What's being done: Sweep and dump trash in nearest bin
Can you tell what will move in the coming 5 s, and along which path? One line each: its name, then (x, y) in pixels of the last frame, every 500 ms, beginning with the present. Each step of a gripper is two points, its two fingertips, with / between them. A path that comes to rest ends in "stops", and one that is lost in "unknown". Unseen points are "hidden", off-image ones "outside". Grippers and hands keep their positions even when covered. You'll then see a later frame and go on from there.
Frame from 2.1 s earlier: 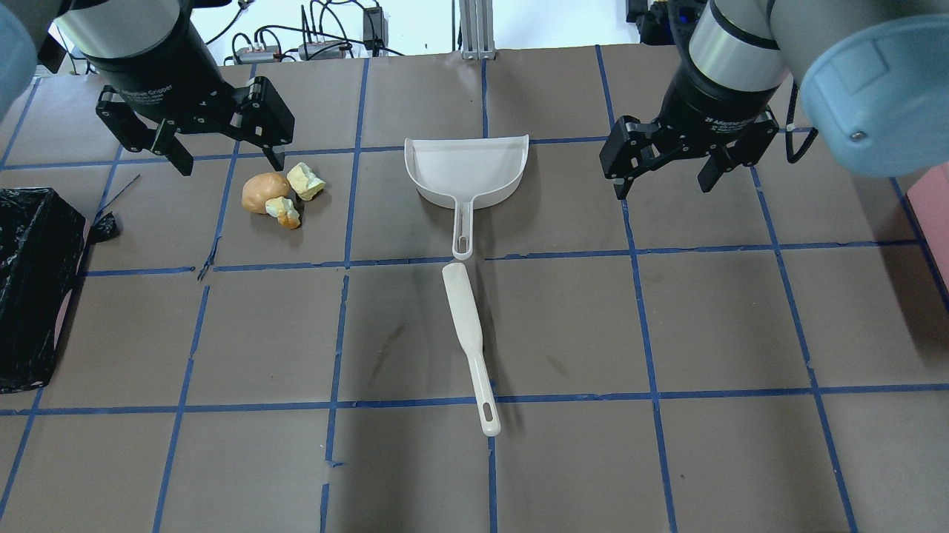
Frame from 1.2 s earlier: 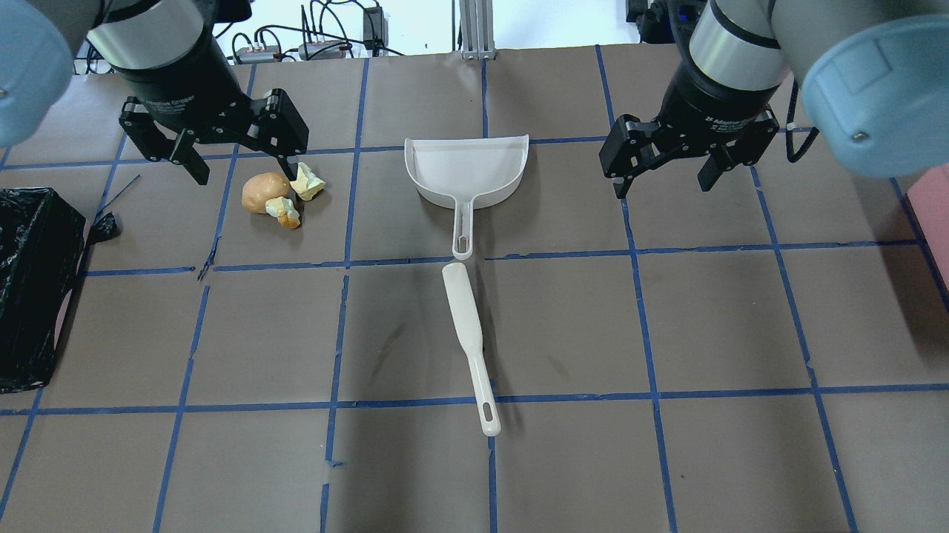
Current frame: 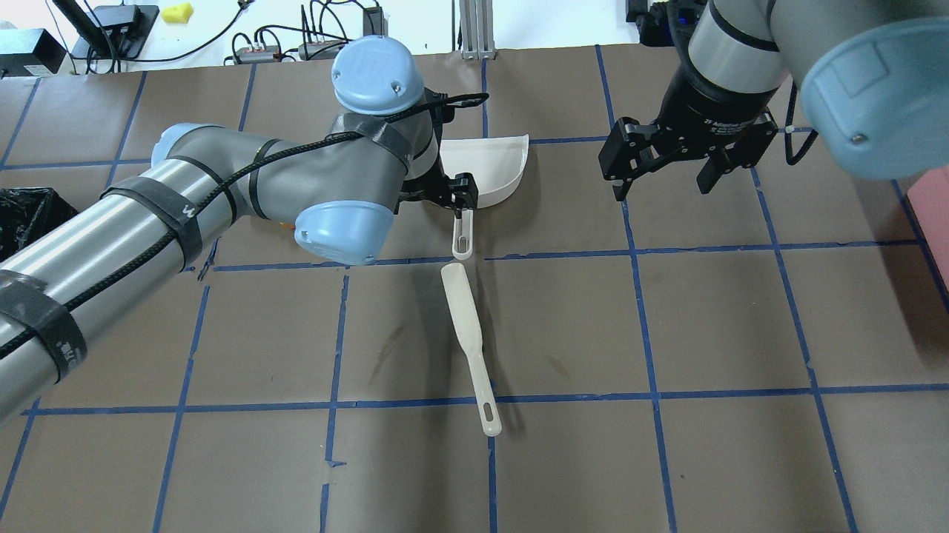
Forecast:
white dustpan: (466, 178) (466, 178) (466, 178) (469, 178) (474, 175) (465, 154) (432, 129) (387, 126) (328, 142) (274, 162) (225, 188)
robot's left gripper: (402, 210)/(459, 214) (425, 229)/(479, 230) (441, 241)/(494, 241) (452, 242)/(486, 243) (461, 241)/(480, 241) (448, 219)/(467, 219) (401, 190)/(420, 191) (330, 183)/(349, 189) (243, 192)/(258, 201) (173, 201)/(184, 215) (107, 215)/(112, 231)
robot's right gripper: (620, 194)/(698, 187) (620, 193)/(698, 187) (618, 193)/(696, 187) (617, 195)/(694, 189) (616, 196)/(694, 190) (615, 198)/(692, 192) (594, 222)/(670, 218) (515, 289)/(586, 282) (464, 356)/(531, 347) (472, 384)/(533, 371) (467, 401)/(524, 385)

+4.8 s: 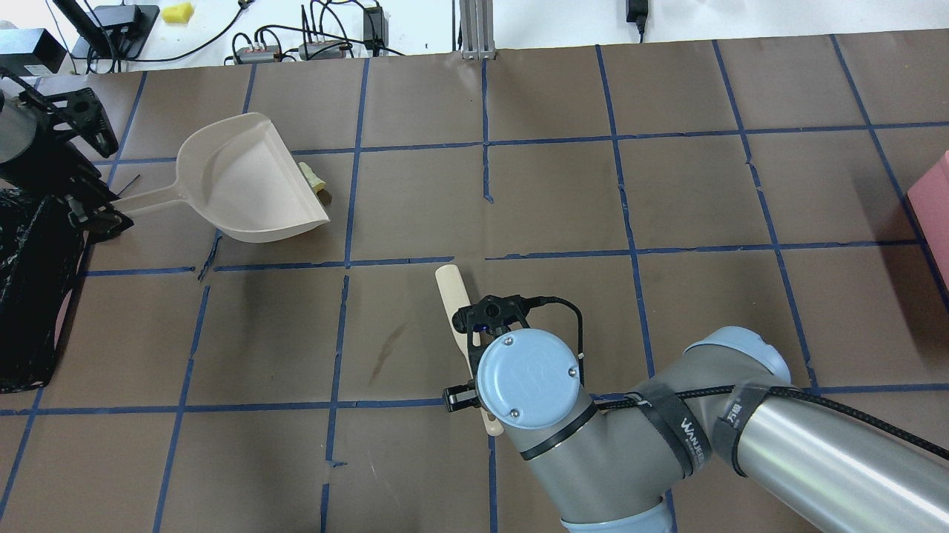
white dustpan: (240, 181) (189, 206) (170, 221) (168, 221) (168, 217) (171, 216) (185, 215) (198, 216) (216, 216) (227, 217) (229, 218)
white hand brush: (467, 343) (466, 343) (465, 343) (461, 343) (454, 323) (446, 307) (434, 297) (393, 278) (353, 260) (332, 245) (340, 225)
round brown bun: hidden (265, 192) (265, 192) (265, 192) (265, 192) (265, 192) (273, 189) (280, 181) hidden hidden hidden
robot's left gripper: (126, 211)/(132, 227) (68, 221)/(69, 238) (57, 232)/(55, 248) (59, 226)/(57, 242) (62, 218)/(59, 235) (65, 213)/(62, 229) (83, 210)/(80, 226) (99, 214)/(96, 229) (119, 212)/(116, 228) (135, 215)/(131, 230) (138, 216)/(134, 231)
robot's right gripper: (469, 394)/(527, 380) (462, 411)/(518, 393) (465, 410)/(510, 395) (473, 404)/(490, 398) (466, 382)/(483, 377) (448, 355)/(466, 354) (411, 346)/(428, 352) (347, 314)/(359, 323) (305, 289)/(316, 298) (285, 280)/(297, 287) (300, 266)/(313, 271)

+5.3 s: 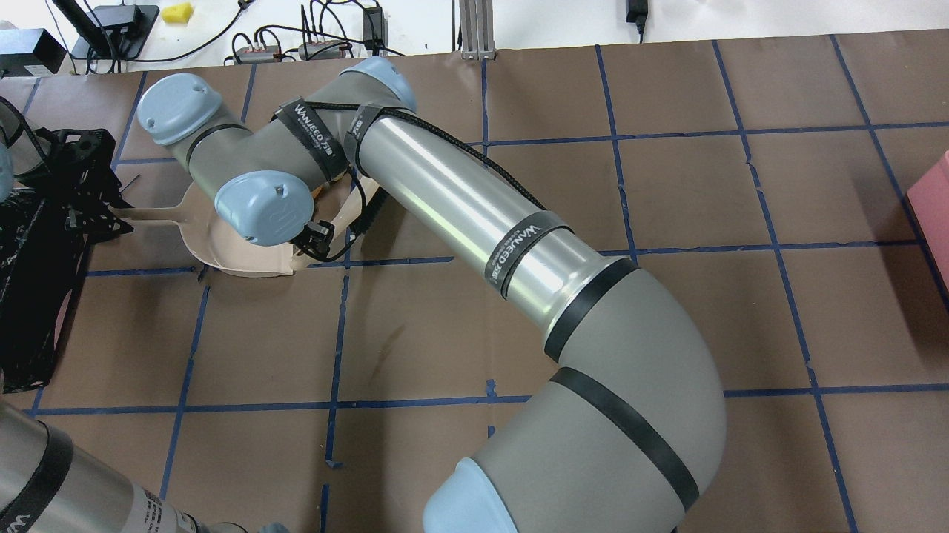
white dustpan: (230, 218) (230, 218) (230, 218) (230, 217) (230, 217) (230, 216) (230, 215) (230, 214) (232, 209) (216, 194) (167, 182)
white hand brush: (347, 215) (351, 195) (335, 196) (302, 202) (289, 201) (276, 199) (335, 237) (418, 285) (485, 317) (500, 328) (500, 333)
round brown bun: hidden hidden hidden hidden hidden (218, 221) (219, 221) (220, 220) (221, 215) (205, 203) (154, 197)
pale yellow bread chunk: hidden hidden hidden hidden hidden hidden hidden (242, 193) (243, 188) (225, 174) (172, 163)
crusty bread piece: hidden (297, 218) (297, 218) hidden hidden (239, 252) (239, 251) (239, 249) (241, 244) (229, 229) (184, 218)
robot's left gripper: (137, 216)/(134, 231) (136, 217)/(133, 232) (136, 218)/(134, 233) (137, 218)/(135, 233) (137, 218)/(135, 233) (137, 218)/(135, 233) (137, 218)/(134, 233) (136, 217)/(133, 232) (139, 214)/(137, 229) (129, 212)/(129, 227) (75, 222)/(77, 237)
robot's right gripper: (313, 249)/(326, 253) (327, 231)/(341, 234) (323, 229)/(338, 229) (277, 267)/(293, 264) (233, 276)/(250, 272) (260, 261)/(278, 257) (335, 295)/(355, 290) (430, 365)/(450, 362) (489, 378)/(508, 375) (507, 387)/(525, 385) (500, 390)/(517, 389)

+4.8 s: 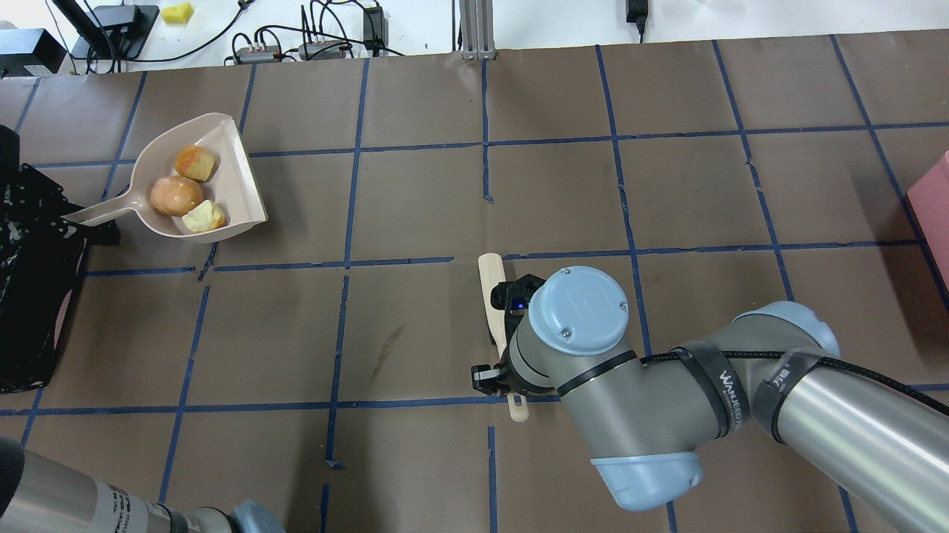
white dustpan: (188, 182) (115, 182) (33, 195) (0, 219) hidden hidden hidden hidden hidden hidden hidden
white hand brush: (503, 332) (493, 337) (485, 340) stops
round brown bun: (175, 195) (100, 200) (25, 207) hidden hidden hidden hidden hidden hidden hidden hidden
pale yellow bread chunk: (194, 163) (115, 164) (39, 169) hidden hidden hidden hidden hidden hidden hidden hidden
crusty bread piece: (205, 218) (132, 219) (62, 222) hidden hidden hidden hidden hidden hidden hidden hidden
robot's left gripper: (94, 218)/(95, 233) (19, 236)/(22, 251) outside outside outside outside outside outside outside outside outside
robot's right gripper: (504, 389)/(521, 388) (491, 395)/(508, 394) (482, 398)/(501, 398) (469, 395)/(515, 394) (481, 341)/(543, 340) (544, 264)/(615, 260) (671, 190)/(750, 175) (690, 189)/(777, 179) (714, 179)/(808, 170) (726, 173)/(823, 164) (757, 189)/(867, 177)

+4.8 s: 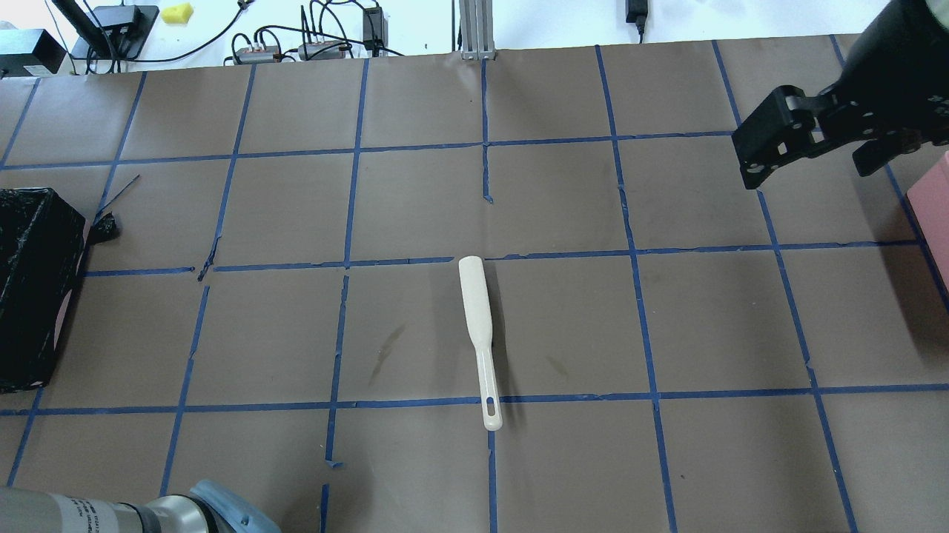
white dustpan: hidden hidden (41, 175) (174, 172) (282, 166) (353, 160) (401, 163) (441, 170) (482, 176) (482, 180) (481, 184)
robot's left gripper: outside outside outside (43, 194)/(52, 212) (179, 198)/(192, 213) (278, 203)/(296, 214) (361, 205)/(381, 210) (444, 219)/(464, 220) (464, 233)/(484, 234) (465, 236)/(484, 237) (453, 229)/(491, 230)
robot's right gripper: (749, 178)/(855, 166) (757, 211)/(868, 198) (762, 216)/(873, 203) (720, 127)/(805, 117) (722, 104)/(810, 95) (705, 142)/(797, 134) (674, 167)/(756, 163) (667, 166)/(747, 163) (660, 169)/(738, 166) (663, 158)/(743, 155) (665, 160)/(746, 157)

